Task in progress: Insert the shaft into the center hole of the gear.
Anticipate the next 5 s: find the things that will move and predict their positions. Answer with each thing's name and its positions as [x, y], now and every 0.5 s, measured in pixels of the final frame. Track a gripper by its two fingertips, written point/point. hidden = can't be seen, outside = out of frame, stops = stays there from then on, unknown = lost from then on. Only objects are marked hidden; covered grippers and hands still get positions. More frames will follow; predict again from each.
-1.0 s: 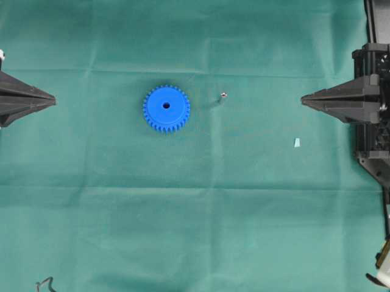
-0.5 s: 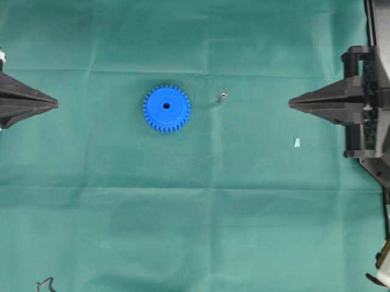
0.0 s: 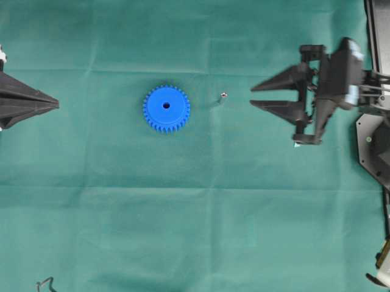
small metal shaft: [222, 98] [222, 98] [222, 98] [222, 98] [222, 97] [217, 90] [181, 94] [166, 98] [163, 99] [166, 98] [166, 96]
robot's right gripper: [253, 106]/[255, 84] [224, 111]/[232, 77] [218, 111]/[227, 81] [219, 100]/[222, 92] [220, 98]/[222, 92] [221, 91]/[223, 84] [180, 97]/[182, 90] [164, 101]/[165, 95] [162, 102]/[164, 96] [164, 100]/[166, 94] [164, 98]/[166, 91]

